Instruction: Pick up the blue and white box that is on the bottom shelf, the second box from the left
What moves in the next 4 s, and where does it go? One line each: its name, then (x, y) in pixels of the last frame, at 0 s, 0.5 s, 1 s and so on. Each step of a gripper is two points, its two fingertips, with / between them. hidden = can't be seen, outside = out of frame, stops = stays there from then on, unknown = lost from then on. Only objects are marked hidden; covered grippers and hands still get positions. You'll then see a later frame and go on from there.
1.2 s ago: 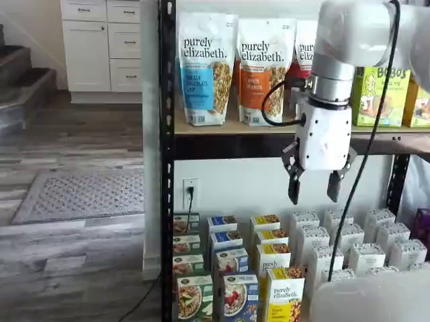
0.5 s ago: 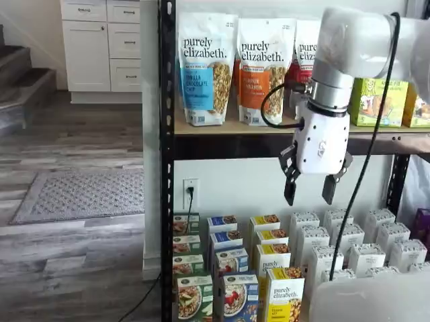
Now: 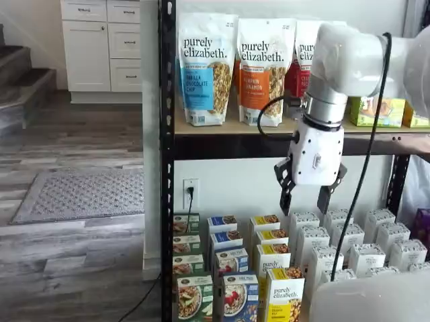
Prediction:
white gripper with black fingers: (286, 215)/(324, 214) (281, 226)/(318, 225) (274, 238)/(310, 236) (267, 252)/(301, 249) (262, 263)/(295, 260) (258, 273)/(290, 271) (256, 284)/(288, 282) (249, 285)/(279, 284) (241, 286)/(271, 286)

